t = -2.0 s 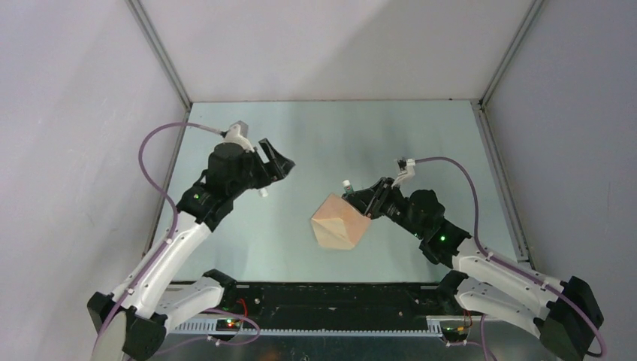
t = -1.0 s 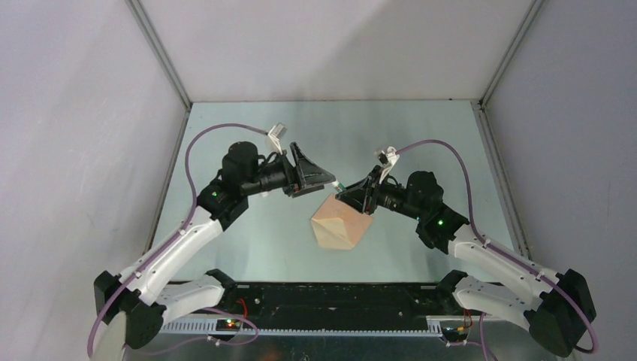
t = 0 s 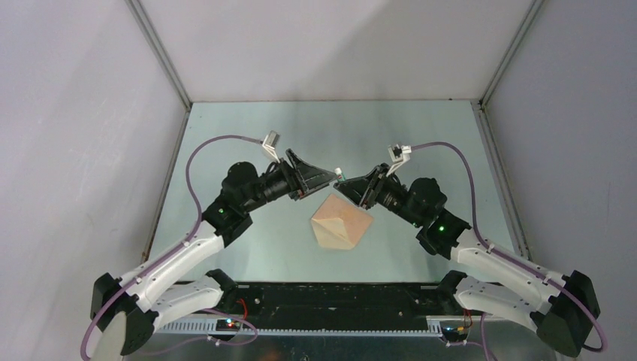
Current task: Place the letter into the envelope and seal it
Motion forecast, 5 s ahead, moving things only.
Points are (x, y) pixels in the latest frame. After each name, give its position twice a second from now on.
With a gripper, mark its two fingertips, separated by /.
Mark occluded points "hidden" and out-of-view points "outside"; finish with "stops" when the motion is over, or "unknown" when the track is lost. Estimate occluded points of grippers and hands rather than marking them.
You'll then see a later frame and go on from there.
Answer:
green and white glue stick: (342, 179) (340, 179) (339, 180) (337, 182) (338, 183) (336, 183) (334, 186) (333, 185) (332, 182) stops
robot's right gripper: (336, 183)/(339, 182) (333, 183)/(336, 182) (332, 185)/(334, 184) (333, 190)/(342, 186) (336, 199)/(345, 194) (332, 194)/(337, 191) (329, 197)/(330, 196) (330, 191)/(333, 190) (331, 190)/(333, 188) (348, 195)/(355, 191) (331, 206)/(341, 196)

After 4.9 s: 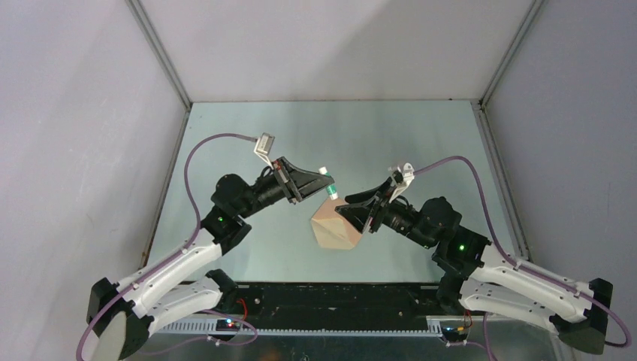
green and white glue stick: (328, 183) (325, 180) (318, 175) (305, 165) (292, 158) (286, 167) (285, 167) (285, 166) (292, 163) (298, 161) (303, 159)
robot's left gripper: (332, 177)/(332, 177) (329, 173)/(329, 173) (323, 168)/(323, 169) (311, 164)/(312, 164) (292, 151)/(293, 151) (288, 160)/(289, 160) (287, 160)/(288, 159) (286, 159)/(287, 159) (292, 158)/(293, 158) (303, 155)/(303, 154) (308, 153)/(308, 153)
robot's right gripper: (336, 206)/(344, 197) (319, 194)/(331, 186) (315, 196)/(332, 186) (310, 192)/(329, 182) (305, 190)/(324, 179) (293, 186)/(309, 176) (287, 182)/(295, 177) (287, 180)/(292, 176) (290, 182)/(294, 178) (295, 180)/(297, 177) (301, 180)/(300, 177)

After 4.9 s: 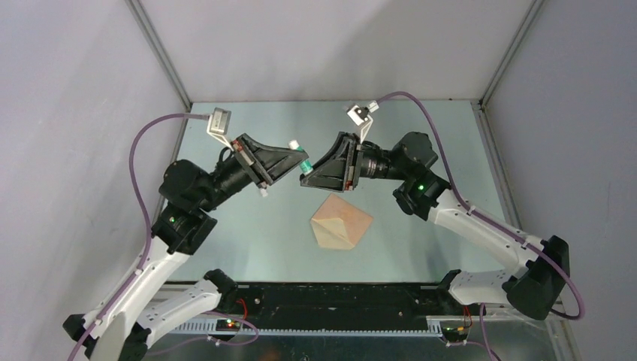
green and white glue stick: (303, 159) (306, 167) (308, 173) (309, 167) (307, 161) (304, 161) (303, 162) (303, 162) (304, 162) (307, 164) (309, 171)
robot's left gripper: (307, 153)/(307, 153) (311, 162)/(311, 162) (313, 170)/(312, 170) (317, 159)/(317, 159) (309, 152)/(310, 152) (308, 154)/(308, 154) (307, 154)/(307, 154) (307, 154)/(307, 154) (307, 154)/(307, 154) (314, 158)/(314, 159) (314, 167)/(314, 168)
robot's right gripper: (300, 180)/(300, 177) (306, 188)/(302, 186) (309, 195)/(304, 192) (310, 184)/(310, 171) (310, 209)/(331, 187) (299, 181)/(321, 166) (302, 181)/(316, 170) (301, 178)/(307, 173) (301, 177)/(306, 173) (305, 184)/(306, 180) (307, 194)/(305, 190)

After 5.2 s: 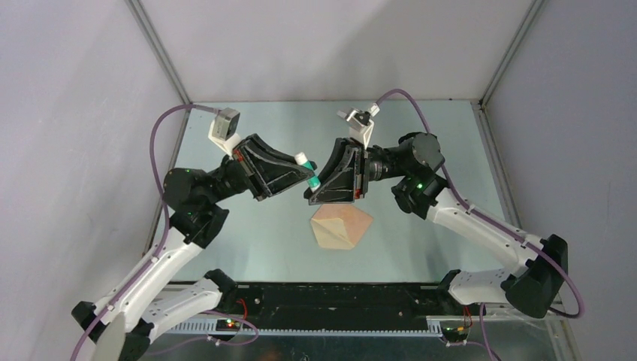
green and white glue stick: (309, 173) (306, 174) (307, 165) (308, 160) (308, 160) (307, 159) (306, 158) (312, 157) (317, 159) (318, 164) (316, 165)
robot's left gripper: (314, 169)/(313, 170) (312, 170)/(312, 171) (311, 157)/(311, 157) (313, 155)/(313, 154) (312, 154)/(312, 154) (312, 154)/(312, 154) (311, 154)/(311, 154) (309, 159)/(317, 155) (307, 157)/(317, 154) (317, 162)/(326, 159) (315, 162)/(323, 159)
robot's right gripper: (307, 196)/(305, 192) (307, 198)/(302, 194) (323, 178)/(336, 161) (315, 190)/(334, 173) (307, 181)/(320, 168) (306, 172)/(312, 165) (307, 168)/(309, 166) (313, 167)/(315, 165) (321, 166)/(324, 164) (321, 174)/(323, 172) (320, 176)/(322, 173)

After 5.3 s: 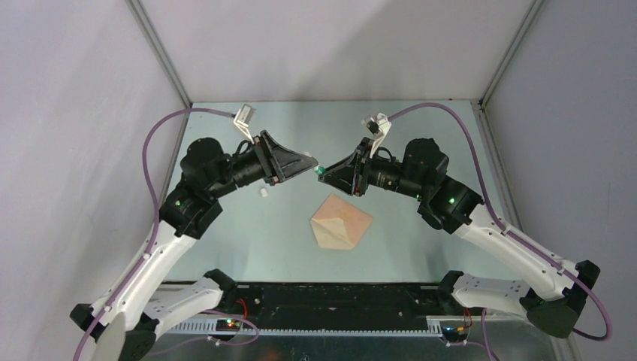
green and white glue stick: (316, 166) (313, 166) (311, 165) (307, 165) (302, 165) stops
robot's left gripper: (311, 162)/(317, 160) (311, 159)/(315, 157) (313, 157)/(314, 157) (305, 158)/(306, 157) (299, 156)/(300, 155) stops
robot's right gripper: (320, 175)/(322, 172) (320, 175)/(322, 172) (319, 176)/(322, 173) (317, 173)/(331, 163) (314, 165)/(320, 167) (307, 166)/(309, 167) (305, 167)/(306, 168) (302, 168)/(303, 169) (302, 167)/(302, 167) stops

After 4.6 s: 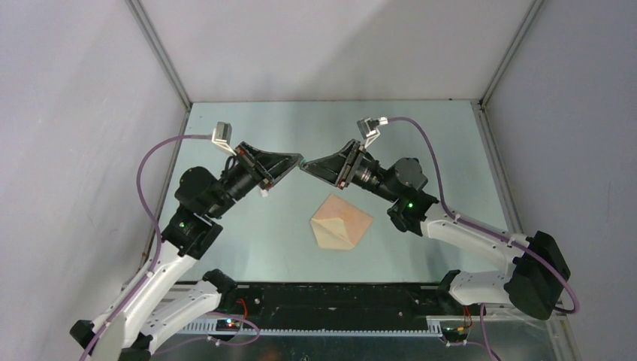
green and white glue stick: (301, 162) (301, 162) (301, 162) (310, 160) (352, 159) hidden hidden hidden (345, 209) stops
robot's left gripper: (300, 156)/(301, 154) (300, 155)/(300, 154) (300, 156)/(300, 154) (300, 157)/(301, 154) (298, 169)/(305, 159) (311, 209)/(325, 203) (323, 220)/(330, 217) (320, 230)/(326, 227) (320, 212)/(326, 209) (322, 217)/(328, 214) (322, 217)/(328, 214)
robot's right gripper: (301, 164)/(302, 164) (301, 162)/(301, 162) (299, 163)/(299, 163) (300, 163)/(301, 164) (345, 155)/(348, 155) (372, 208)/(377, 209) (357, 220)/(362, 220) (345, 217)/(350, 217) (339, 213)/(345, 213) (344, 213)/(349, 213) (338, 214)/(344, 214)

